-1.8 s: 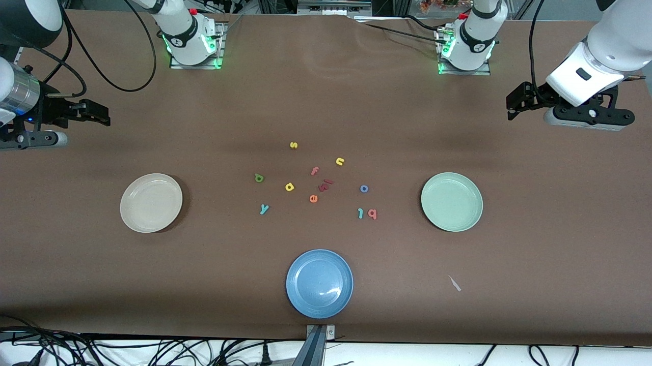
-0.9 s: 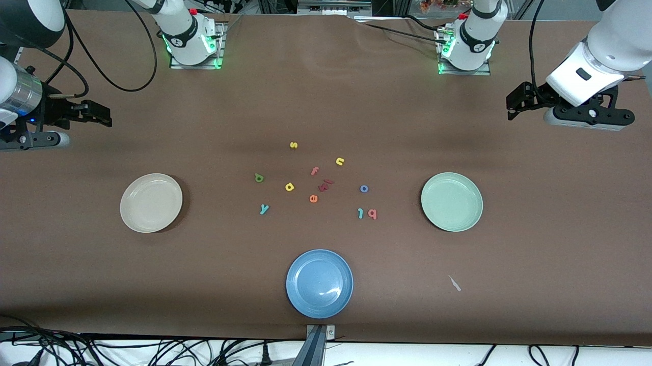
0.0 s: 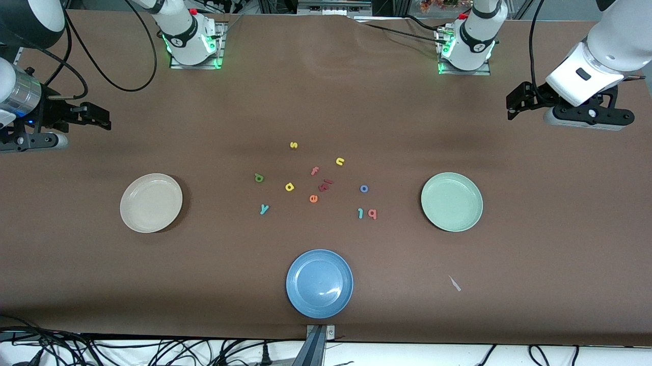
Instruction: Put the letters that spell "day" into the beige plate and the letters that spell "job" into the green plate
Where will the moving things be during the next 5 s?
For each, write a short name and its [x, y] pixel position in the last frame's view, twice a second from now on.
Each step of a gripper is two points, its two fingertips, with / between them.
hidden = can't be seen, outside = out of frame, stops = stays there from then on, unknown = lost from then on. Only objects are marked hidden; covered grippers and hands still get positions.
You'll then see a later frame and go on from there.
robot's right gripper: [70, 129]/[108, 127] [66, 138]/[106, 136] [64, 143]/[104, 140] [65, 142]/[104, 140] [62, 142]/[102, 140] [63, 142]/[103, 140] [64, 143]/[104, 140] stops

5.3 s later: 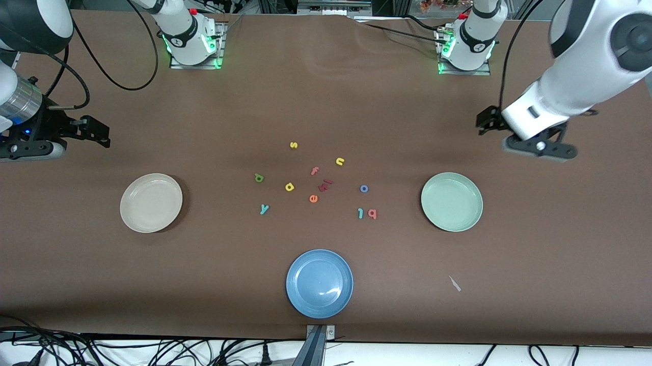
robot's left gripper: [482, 131]/[520, 138] [426, 168]/[458, 179] [379, 208]/[404, 221] [375, 212]/[389, 235] [371, 209]/[376, 230] [369, 207]/[370, 225] [371, 202]/[370, 216] [372, 203]/[371, 218] [372, 208]/[371, 218] [372, 208]/[371, 219] [379, 212]/[378, 223]
robot's right gripper: [68, 147]/[107, 144] [68, 147]/[107, 144] [70, 146]/[109, 143] [94, 149]/[131, 145] [159, 160]/[193, 156] [209, 170]/[238, 163] [234, 178]/[259, 170] [242, 182]/[267, 174] [247, 182]/[267, 175] [252, 181]/[267, 176] [254, 181]/[265, 177]

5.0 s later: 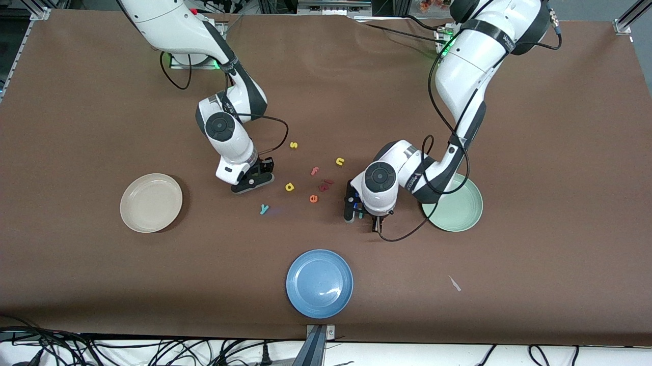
red letter b: hidden [381, 219] hidden hidden hidden hidden hidden hidden [447, 205] stops
robot's left gripper: [379, 212]/[378, 223] [379, 214]/[378, 222] [401, 215]/[401, 223] [453, 210]/[455, 218] [453, 203]/[457, 210] [449, 196]/[459, 212] [409, 189]/[432, 208] [364, 193]/[390, 205] [351, 198]/[373, 205] [355, 210]/[372, 215] [358, 212]/[362, 213]
robot's right gripper: [253, 181]/[265, 177] [256, 180]/[264, 177] [246, 182]/[255, 179] [194, 190]/[202, 186] [159, 193]/[167, 189] [161, 200]/[183, 191] [194, 197]/[220, 196] [239, 198]/[263, 206] [247, 205]/[271, 214] [250, 205]/[273, 212] [253, 207]/[269, 212]

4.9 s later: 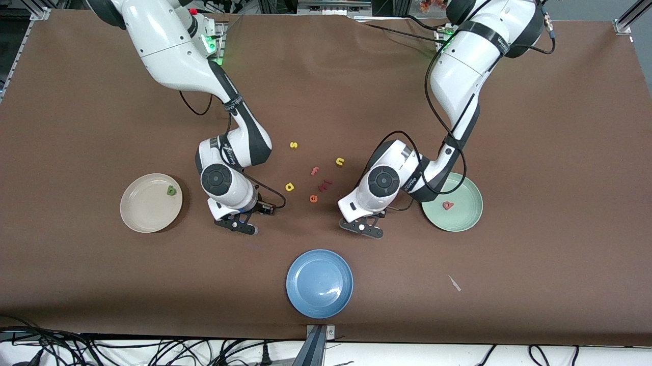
robot's left gripper: [356, 211]/[364, 213] [362, 214]/[366, 215] [404, 212]/[408, 214] [439, 199]/[443, 201] [433, 191]/[444, 197] [411, 184]/[438, 195] [363, 169]/[391, 174] [350, 177]/[376, 181] [353, 183]/[368, 186] [357, 185]/[365, 187] [368, 189]/[375, 191]
robot's right gripper: [252, 207]/[270, 212] [259, 208]/[267, 211] [263, 208]/[269, 209] [233, 204]/[240, 204] [198, 198]/[206, 197] [170, 194]/[177, 192] [157, 194]/[167, 191] [178, 198]/[203, 188] [232, 194]/[256, 180] [262, 192]/[284, 177] [273, 193]/[293, 177]

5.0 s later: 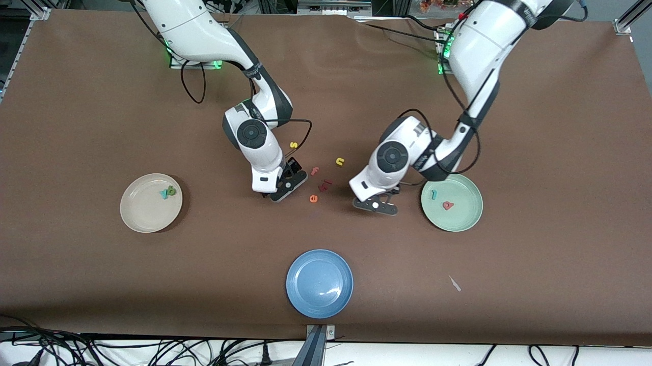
robot's left gripper: [370, 190]/[378, 191] [420, 186]/[428, 189] [439, 189]/[447, 192] [440, 192]/[459, 200] [456, 200]/[486, 209] [502, 188]/[539, 196] [541, 173]/[581, 177] [537, 137]/[578, 142] [532, 131]/[572, 136] [526, 130]/[567, 136] [516, 126]/[556, 133]
robot's right gripper: [273, 194]/[294, 178] [277, 194]/[294, 181] [282, 193]/[294, 182] [287, 190]/[294, 184] [270, 194]/[277, 189] [213, 203]/[220, 198] [166, 200]/[174, 196] [151, 203]/[167, 196] [158, 201]/[186, 191] [172, 178]/[204, 174] [112, 135]/[149, 133]

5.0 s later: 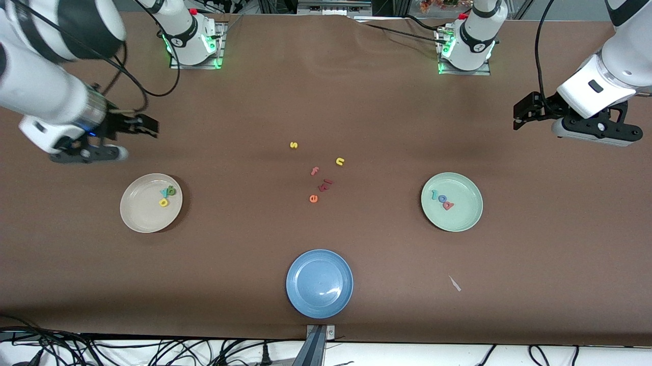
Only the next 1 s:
robot's right gripper: [119, 138]/[156, 136] [73, 124]/[112, 123] [62, 122]/[101, 122]

